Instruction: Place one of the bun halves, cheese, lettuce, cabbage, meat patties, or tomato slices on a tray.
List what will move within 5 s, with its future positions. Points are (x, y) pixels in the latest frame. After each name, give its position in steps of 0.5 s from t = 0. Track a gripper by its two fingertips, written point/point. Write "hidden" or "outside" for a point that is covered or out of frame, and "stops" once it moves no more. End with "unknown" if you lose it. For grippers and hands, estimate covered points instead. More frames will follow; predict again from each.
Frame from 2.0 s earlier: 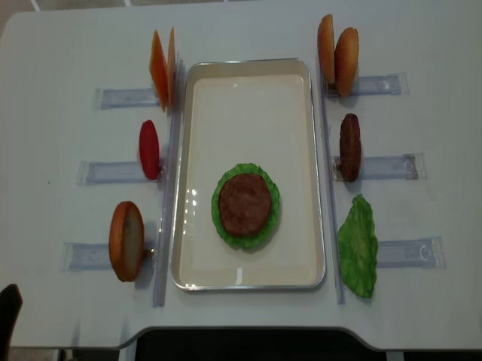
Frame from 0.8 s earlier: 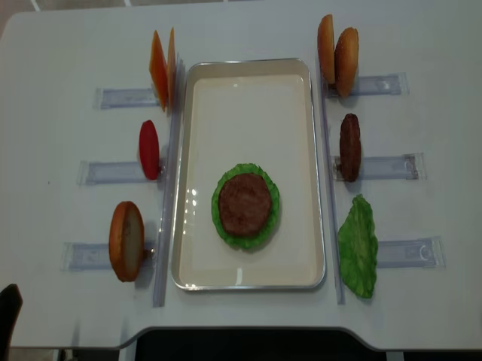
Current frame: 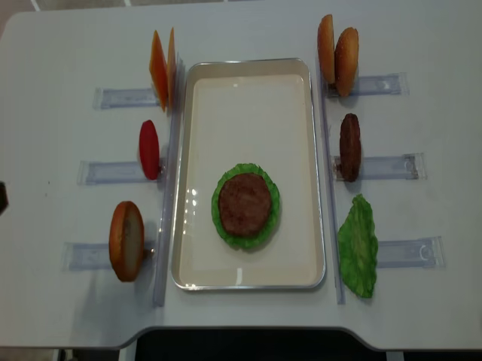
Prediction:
robot's left gripper: outside outside outside outside outside outside (139, 16)/(192, 12) (163, 30)/(213, 23) (175, 40)/(220, 32) (177, 47)/(222, 41) (176, 55)/(221, 51)

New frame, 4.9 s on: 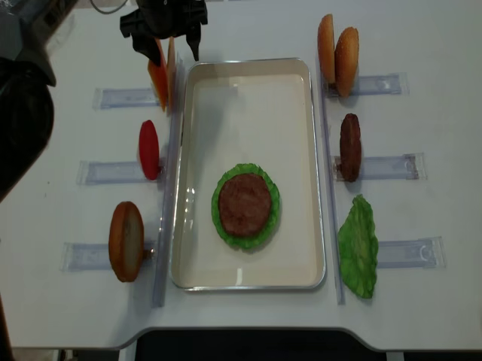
orange cheese slice: (171, 68) (171, 68) (170, 69) (168, 69) (167, 61) (166, 48) (166, 15) (183, 35) (200, 98) (230, 152) (245, 182)
robot's left gripper: (177, 54)/(221, 50) (182, 56)/(208, 54) (175, 60)/(196, 59) (181, 58)/(183, 58) (181, 58)/(183, 58) (178, 35)/(180, 35) outside (196, 21)/(198, 20) (218, 101)/(220, 101) (253, 159)/(255, 159) (273, 193)/(275, 193)

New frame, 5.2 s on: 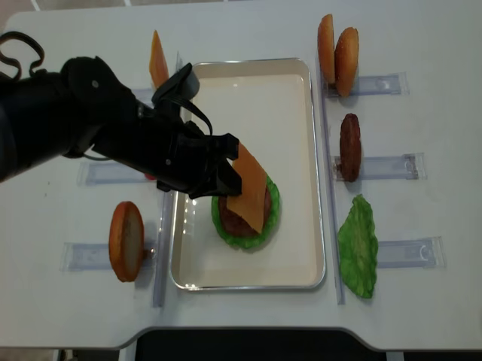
orange cheese slice: (246, 188) (250, 183) (258, 174) (259, 183) (260, 187) (260, 192) (259, 193) (258, 194) (256, 197) (255, 199) (255, 201)
robot's left gripper: (271, 194)/(273, 193) (281, 192)/(283, 191) (287, 186)/(289, 185) (290, 196)/(292, 196) (289, 200)/(291, 200) (286, 202)/(287, 202) (281, 203)/(283, 203) (275, 202)/(283, 201) (271, 203)/(282, 202) (261, 207)/(285, 205) (228, 207)/(258, 205)

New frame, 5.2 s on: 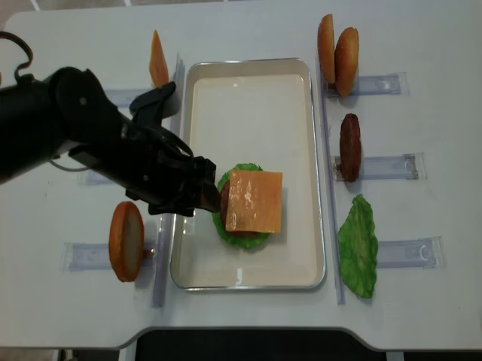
robot's left gripper: (214, 208)/(244, 206) (165, 194)/(203, 199) (136, 186)/(184, 194) (100, 166)/(150, 171) (11, 140)/(63, 140) outside/(4, 134) outside outside/(6, 234) outside/(16, 274) outside outside

